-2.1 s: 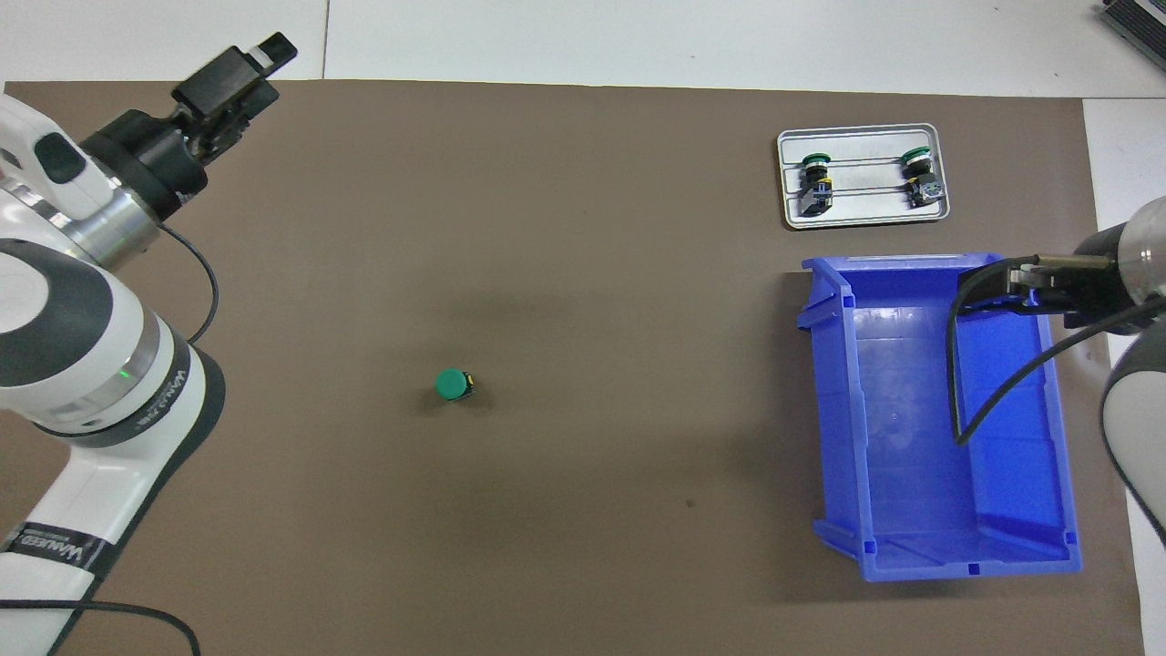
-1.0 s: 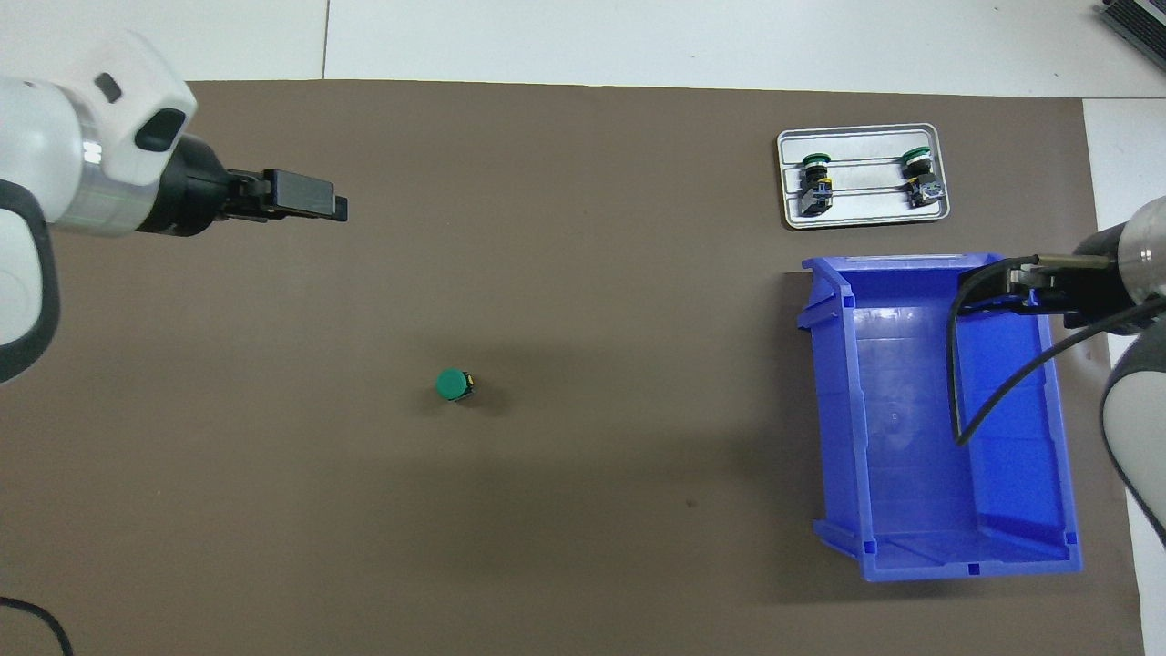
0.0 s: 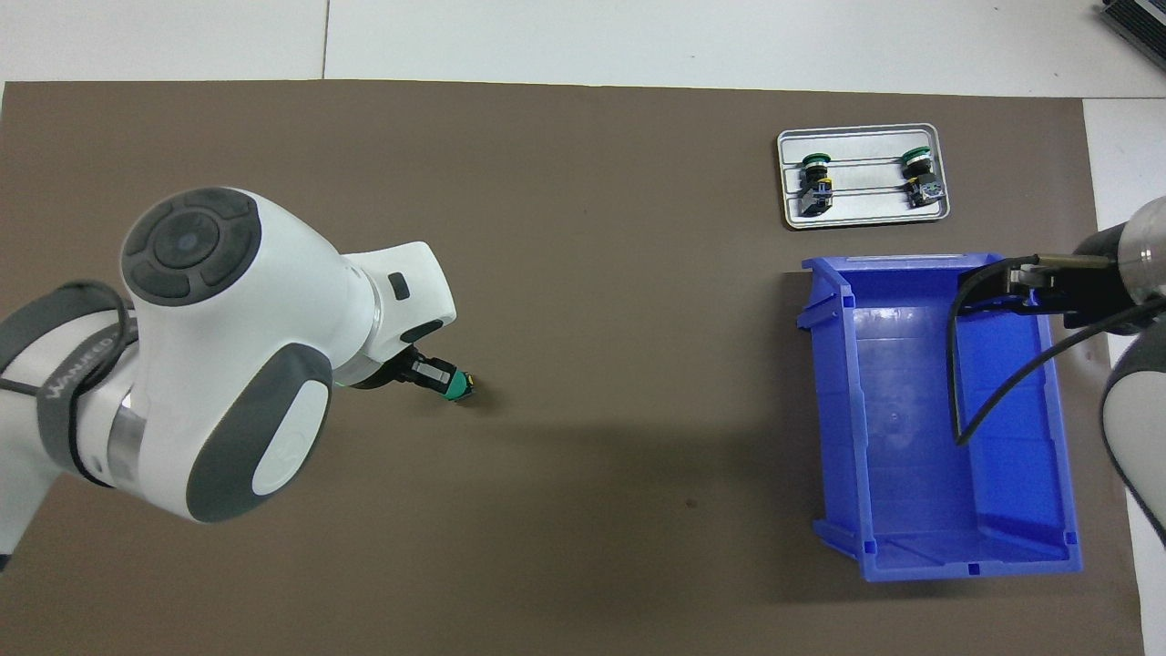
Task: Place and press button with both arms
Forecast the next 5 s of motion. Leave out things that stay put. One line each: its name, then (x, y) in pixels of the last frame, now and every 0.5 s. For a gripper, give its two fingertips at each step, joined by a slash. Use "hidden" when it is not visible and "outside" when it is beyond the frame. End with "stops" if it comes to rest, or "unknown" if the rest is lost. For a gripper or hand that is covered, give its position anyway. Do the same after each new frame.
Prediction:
robot's left gripper: (424, 379)/(424, 379) (432, 379)/(432, 379) (441, 384)/(441, 383) (453, 401)/(453, 401) (457, 406)/(456, 406) (456, 364)/(450, 359) (315, 302)/(303, 297) (223, 289)/(186, 288) (229, 292)/(139, 293) stops
robot's right gripper: (1068, 316)/(965, 306) (1067, 317)/(965, 306) (1068, 317)/(966, 306) (1069, 317)/(967, 306) (1069, 317)/(967, 306) (1068, 316)/(966, 305) (1001, 308)/(901, 295) (805, 320)/(718, 295) (628, 344)/(556, 310) (551, 368)/(484, 335) (511, 369)/(451, 337)

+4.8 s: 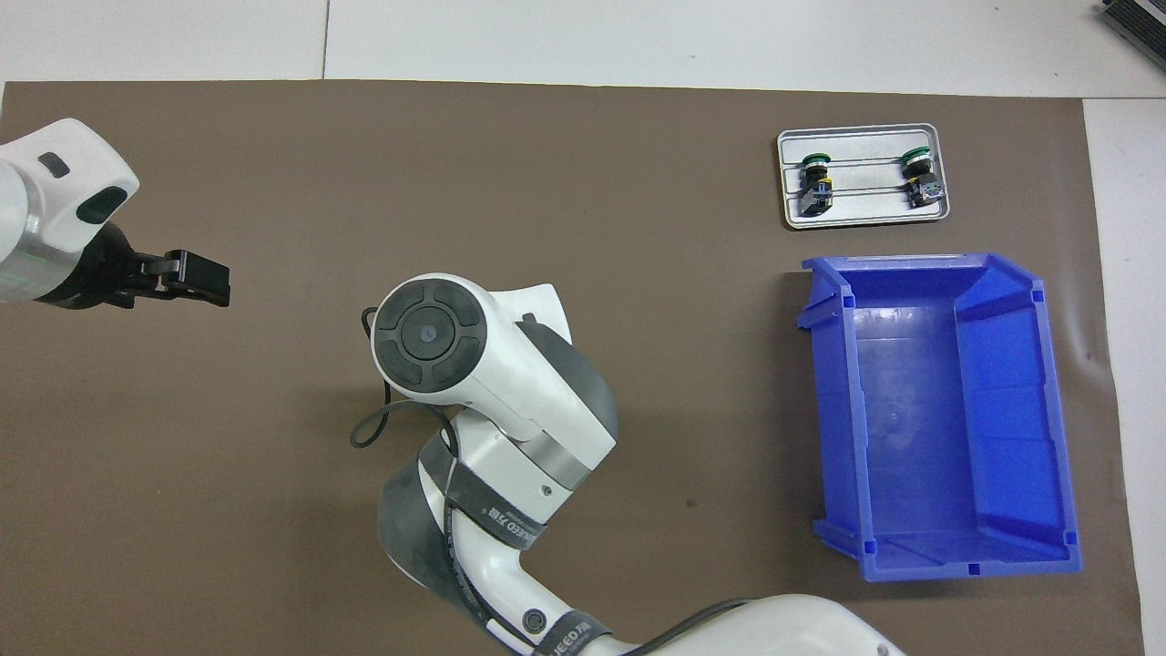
green push button: hidden hidden hidden hidden hidden hidden hidden hidden (708, 265) (854, 235) (911, 250)
robot's left gripper: (225, 296)/(135, 299) (234, 293)/(147, 298) (211, 289)/(123, 297) (194, 298)/(101, 306) (200, 302)/(107, 307) (195, 304)/(101, 305) (183, 303)/(89, 306) stops
robot's right gripper: (526, 371)/(463, 338) (500, 376)/(443, 347) (493, 381)/(437, 353) (495, 395)/(444, 372) (489, 384)/(445, 364) (477, 379)/(453, 368) (492, 344)/(469, 331) (618, 294)/(594, 277) (782, 245)/(758, 229) (879, 227)/(856, 211) (931, 253)/(908, 235)

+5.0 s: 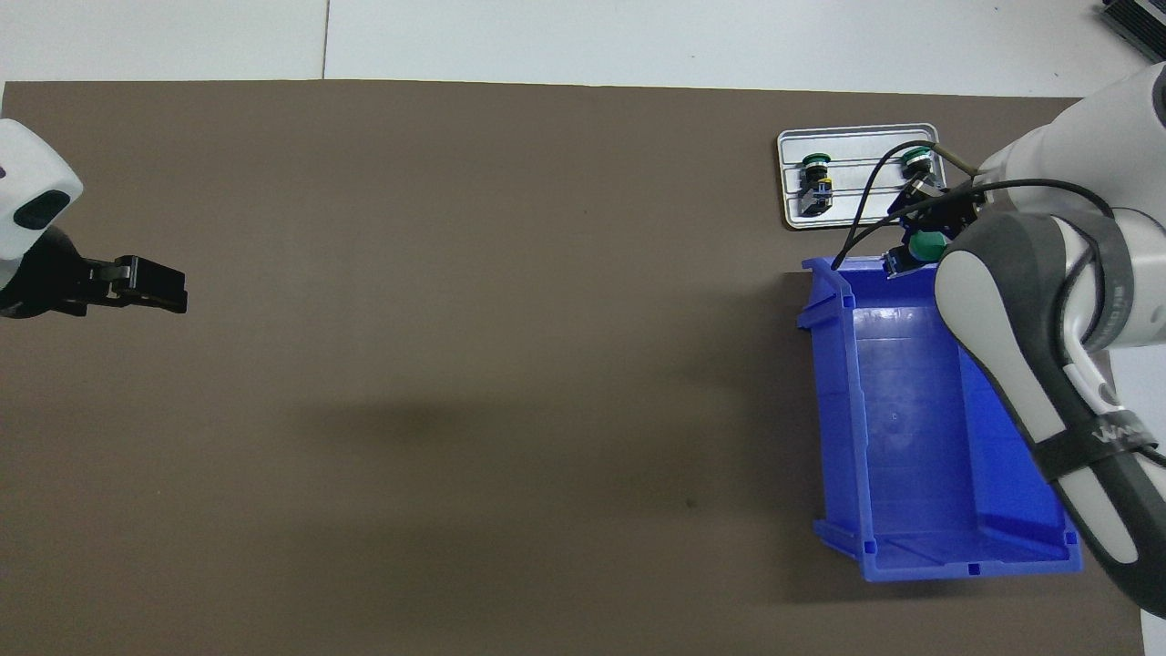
green push button: (916, 251) (914, 272) (898, 291) (894, 310) stops
robot's right gripper: (933, 255)/(910, 237) (931, 276)/(911, 258) (913, 301)/(896, 283) (916, 313)/(899, 294) (930, 321)/(896, 283) (974, 327)/(914, 285) (1012, 306)/(935, 276) (1040, 265)/(944, 243) (1070, 282)/(967, 273) (1072, 306)/(969, 298) (1065, 292)/(963, 285)

